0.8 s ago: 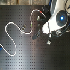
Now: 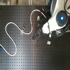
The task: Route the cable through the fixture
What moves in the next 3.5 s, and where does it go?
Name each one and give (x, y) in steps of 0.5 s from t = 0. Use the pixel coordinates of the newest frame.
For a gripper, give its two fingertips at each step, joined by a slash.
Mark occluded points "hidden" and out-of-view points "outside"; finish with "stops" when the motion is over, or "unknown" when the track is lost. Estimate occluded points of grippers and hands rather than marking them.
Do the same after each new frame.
white cable: (29, 30) (29, 30) (29, 31) (29, 31) (30, 32) (30, 32) stops
robot's right gripper: (49, 26)/(50, 26) (50, 26)/(50, 26) (53, 26)/(53, 26) (57, 27)/(58, 26) (60, 27)/(60, 26) (59, 27)/(59, 26) (57, 27)/(57, 27) (54, 27)/(55, 27)

